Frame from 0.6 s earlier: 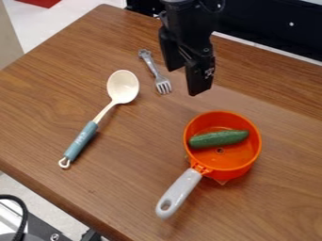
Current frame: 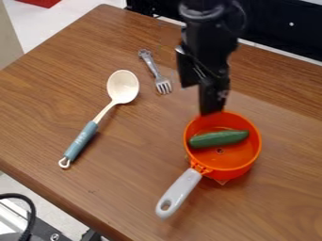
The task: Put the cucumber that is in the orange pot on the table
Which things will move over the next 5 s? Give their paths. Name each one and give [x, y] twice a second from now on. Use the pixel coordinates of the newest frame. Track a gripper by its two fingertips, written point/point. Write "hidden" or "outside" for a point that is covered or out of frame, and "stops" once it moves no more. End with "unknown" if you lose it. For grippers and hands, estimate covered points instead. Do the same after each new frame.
green cucumber: [218, 139] [218, 139] [218, 139] [218, 139] [219, 141] [220, 144] [220, 123] [220, 96] [215, 77] [202, 69] [195, 63]
black robot gripper: [191, 86]/[211, 113] [199, 99]/[219, 129] [207, 112]/[227, 144] [214, 124]/[233, 158] [214, 136]/[229, 162] [216, 146]/[225, 159] [217, 127]/[225, 136] [217, 102]/[225, 109] [211, 83]/[220, 88] [197, 74]/[206, 78] [187, 66]/[199, 72]

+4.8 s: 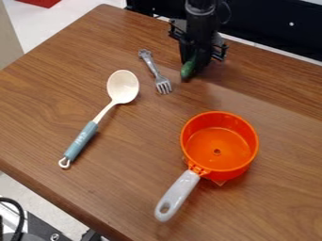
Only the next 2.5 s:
black robot gripper: [189, 68]/[198, 72] [184, 64]/[201, 71] [179, 59]/[204, 69] [178, 59]/[205, 71] [175, 46]/[204, 60] [204, 46]/[235, 61]

